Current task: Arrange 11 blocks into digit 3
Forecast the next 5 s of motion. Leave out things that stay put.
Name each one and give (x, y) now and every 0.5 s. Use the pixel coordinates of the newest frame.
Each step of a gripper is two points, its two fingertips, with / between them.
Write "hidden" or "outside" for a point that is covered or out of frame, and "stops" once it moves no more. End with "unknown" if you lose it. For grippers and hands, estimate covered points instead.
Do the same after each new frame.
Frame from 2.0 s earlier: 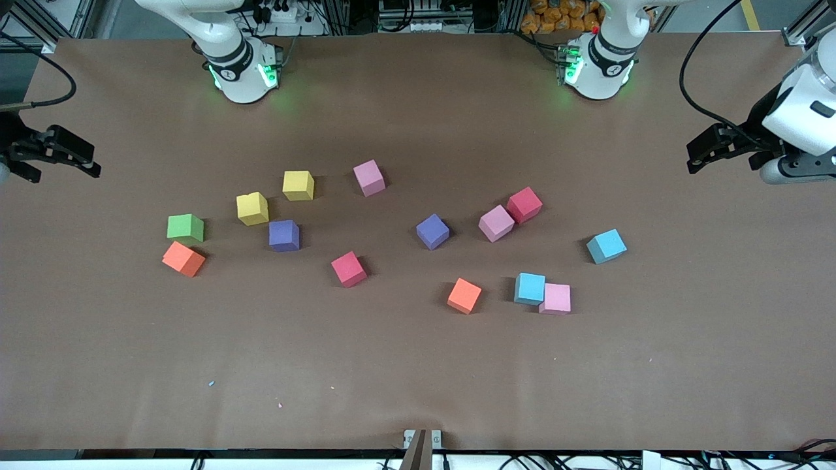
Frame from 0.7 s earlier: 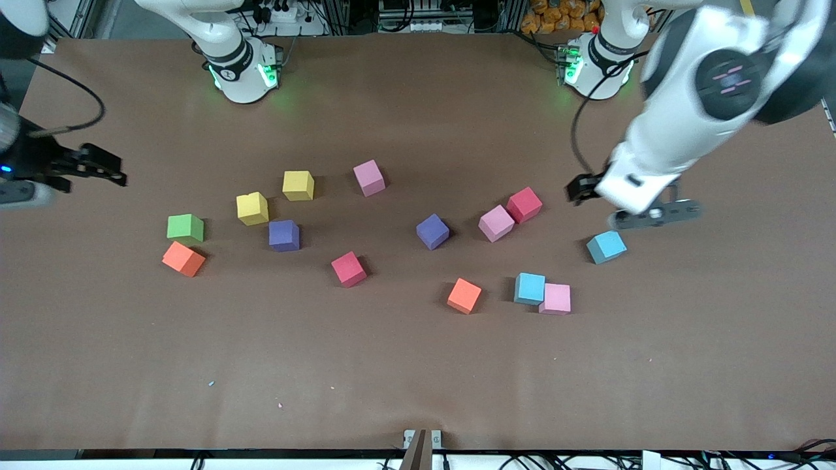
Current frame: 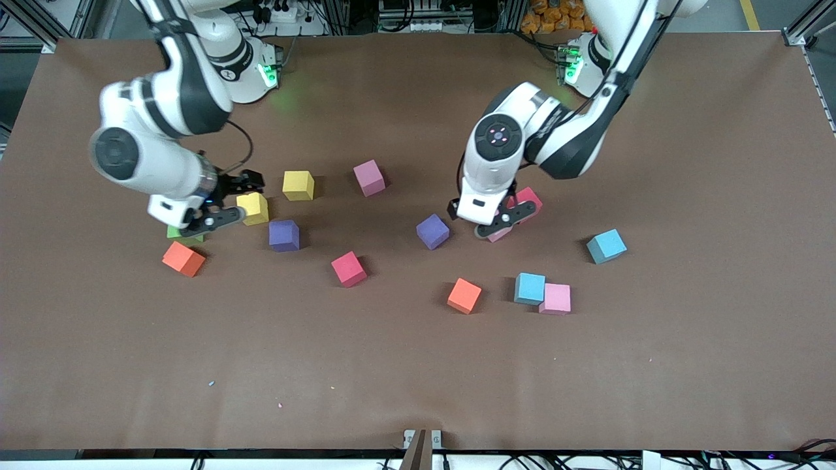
purple block: (432, 231) (432, 231) hidden hidden hidden hidden hidden hidden hidden hidden (423, 157)
pink block: (370, 178) (370, 178) (370, 178) (370, 178) hidden hidden (370, 178) (370, 178) hidden hidden (311, 202)
robot's left gripper: (463, 216)/(497, 199) (433, 226)/(463, 209) (419, 233)/(448, 216) (421, 237)/(450, 221) (426, 237)/(448, 225) (418, 203)/(436, 198) (418, 163)/(437, 161) (418, 154)/(436, 153) (415, 157)/(433, 157) (413, 158)/(433, 157) (402, 155)/(434, 153)
robot's right gripper: (222, 202)/(258, 189) (258, 198)/(292, 186) (307, 187)/(338, 171) (343, 182)/(373, 168) (350, 186)/(379, 173) (351, 185)/(381, 172) (350, 182)/(380, 169) (351, 184)/(381, 171) (354, 184)/(377, 174) (331, 195)/(349, 186) (300, 204)/(316, 193)

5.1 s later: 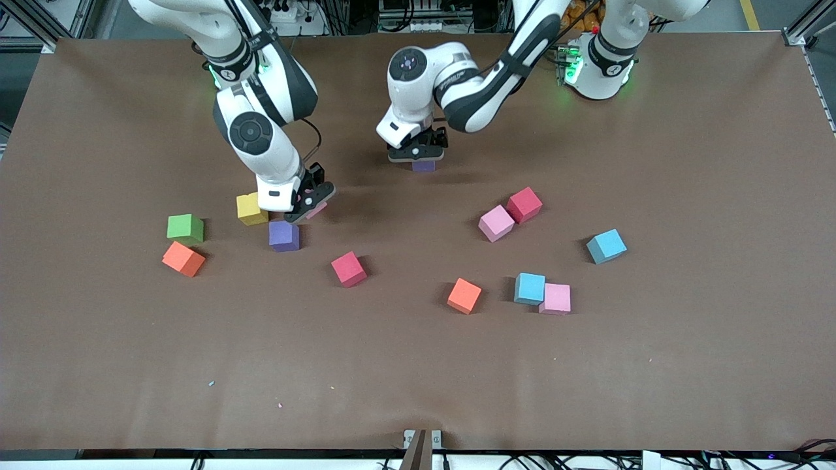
pink block: (311, 202) (323, 190) (365, 159) (388, 145) (393, 153) (397, 158) stops
pink block: (496, 223) (496, 223) (496, 223) (496, 223) (496, 223) (496, 223) (496, 223) (485, 203) (475, 188) (469, 182) (462, 173)
robot's left gripper: (402, 154)/(434, 152) (429, 172)/(464, 165) (481, 218)/(514, 204) (491, 239)/(522, 222) (484, 237)/(512, 216) (482, 235)/(509, 215) (483, 231)/(500, 216) (478, 209)/(491, 191) (473, 194)/(479, 173) (471, 191)/(472, 171) (461, 182)/(460, 162)
robot's right gripper: (299, 204)/(314, 192) (309, 196)/(321, 180) (363, 161)/(369, 145) (388, 151)/(390, 135) (394, 160)/(396, 144) (398, 164)/(401, 149) (401, 166)/(404, 151) (404, 165)/(405, 149) (400, 166)/(403, 139) (386, 160)/(395, 131) (335, 222)/(359, 195)

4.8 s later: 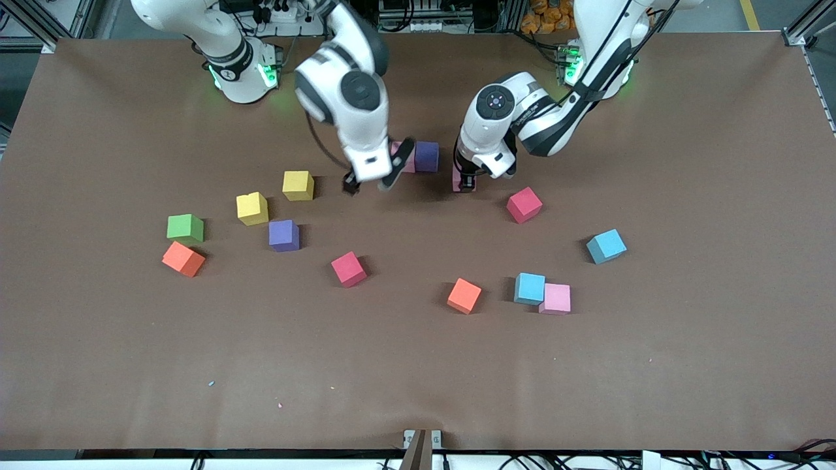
pink block: (464, 178) (459, 168) (454, 162) (450, 159) (448, 157) stops
red block: (349, 269) (349, 269) (349, 269) (349, 269) (349, 269) (350, 270) (351, 270) (356, 264) (365, 249) (374, 234) (384, 214)
robot's left gripper: (462, 187)/(462, 167) (459, 177)/(457, 157) (452, 171)/(450, 152) (448, 169)/(446, 150) (446, 168)/(444, 149) (442, 167)/(441, 138) (445, 168)/(446, 139) (466, 198)/(472, 166) (508, 266)/(511, 229) (525, 288)/(528, 252) (536, 292)/(540, 256)
robot's right gripper: (355, 191)/(373, 162) (331, 255)/(359, 230) (331, 288)/(360, 266) (335, 289)/(363, 268) (334, 290)/(363, 268) (339, 282)/(368, 262) (331, 275)/(361, 259) (334, 274)/(365, 260) (341, 273)/(361, 264) (363, 242)/(385, 236) (373, 206)/(394, 202)

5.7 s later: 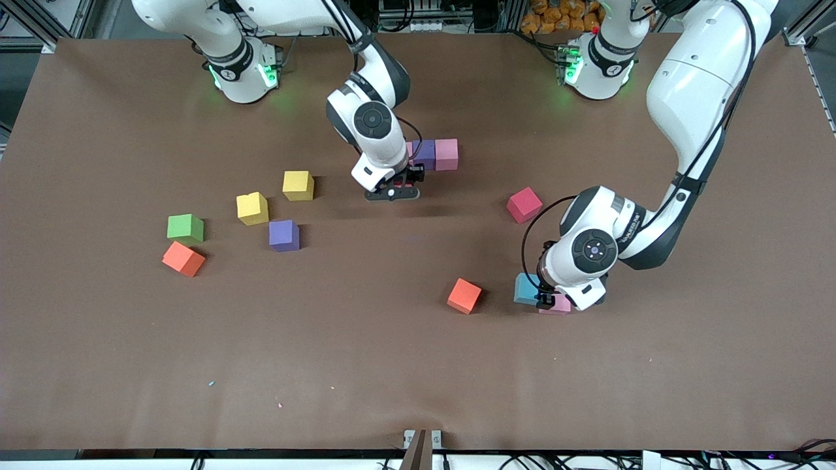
robot's left gripper: (539, 297)/(542, 262) (536, 302)/(539, 267) (532, 306)/(536, 272) (532, 305)/(535, 276) (532, 304)/(535, 282) (529, 310)/(531, 288) (535, 313)/(537, 289) stops
robot's right gripper: (391, 186)/(412, 184) (389, 184)/(410, 183) (391, 182)/(411, 181) (391, 180)/(411, 179) (391, 180)/(411, 178) (385, 177)/(417, 175) (357, 193)/(391, 195) (280, 232)/(314, 232) (260, 239)/(294, 233) (268, 240)/(301, 233) (278, 240)/(298, 236)

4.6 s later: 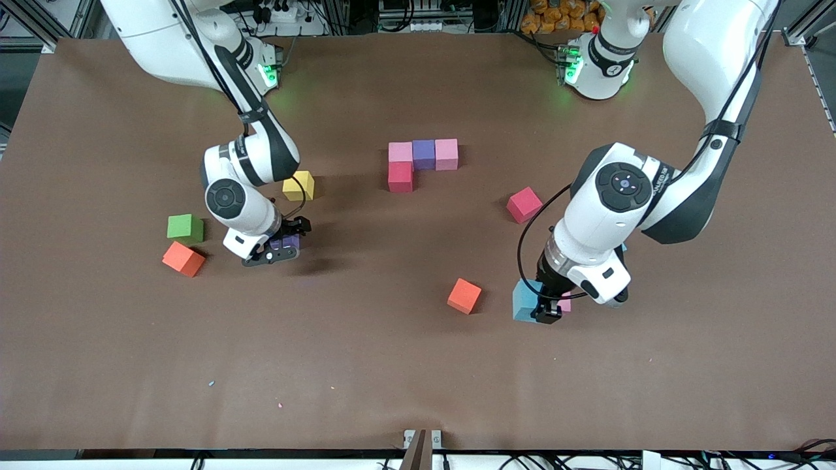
light blue block: (529, 302) (523, 298) (519, 294) (521, 295) (524, 296) (526, 298) (526, 298) (524, 297) (497, 275) (458, 237) (435, 208)
purple block: (283, 235) (289, 240) (317, 240) (348, 229) (375, 215) (400, 203) stops
robot's left gripper: (536, 317)/(536, 291) (532, 313)/(532, 288) (525, 310)/(527, 285) (527, 311)/(529, 286) (531, 313)/(533, 288) (532, 314)/(535, 289) (533, 314)/(535, 289) (531, 313)/(534, 288) (505, 295)/(507, 270) (463, 251)/(461, 228) (434, 213)/(432, 192)
robot's right gripper: (269, 240)/(302, 233) (279, 241)/(299, 237) (305, 243)/(325, 241) (357, 223)/(377, 223) (382, 210)/(401, 210) (390, 204)/(409, 203) (391, 202)/(410, 201) (386, 201)/(416, 200) (348, 202)/(386, 204) (291, 226)/(329, 234) (240, 247)/(279, 251)

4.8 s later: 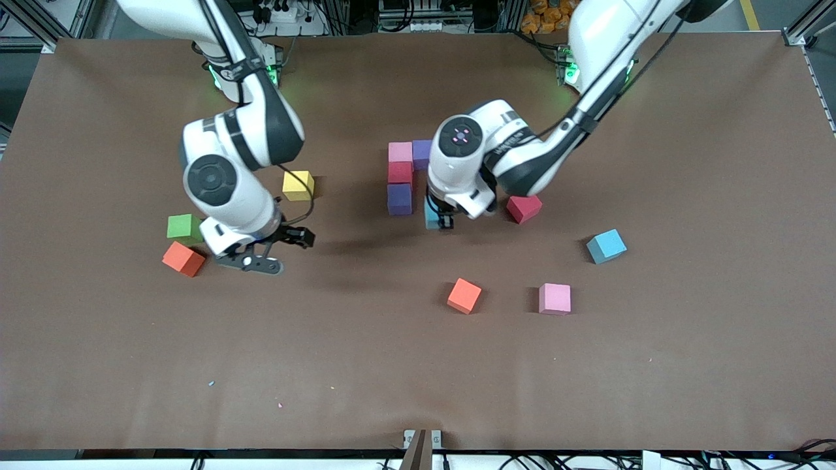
light blue block: (438, 213) (432, 203) (428, 196) (428, 196) (425, 196) stops
yellow block: hidden hidden (252, 208) (252, 208) (252, 208) (252, 208) (252, 208) (252, 208) (252, 209) (258, 214) (282, 222)
robot's left gripper: (441, 223)/(440, 201) (433, 207)/(431, 187) (432, 206)/(431, 186) (431, 206)/(430, 186) (428, 206)/(428, 186) (428, 207)/(428, 187) (427, 209)/(427, 189) (428, 211)/(428, 192) (424, 210)/(424, 191) (423, 212)/(423, 187) (426, 217)/(428, 186)
robot's right gripper: (263, 239)/(302, 245) (211, 256)/(250, 256) (218, 253)/(255, 250) (229, 224)/(264, 217) (235, 216)/(269, 209) (237, 216)/(270, 209) (236, 216)/(268, 210) (234, 215)/(266, 209) (241, 214)/(262, 210) (245, 220)/(263, 216) (277, 225)/(295, 222)

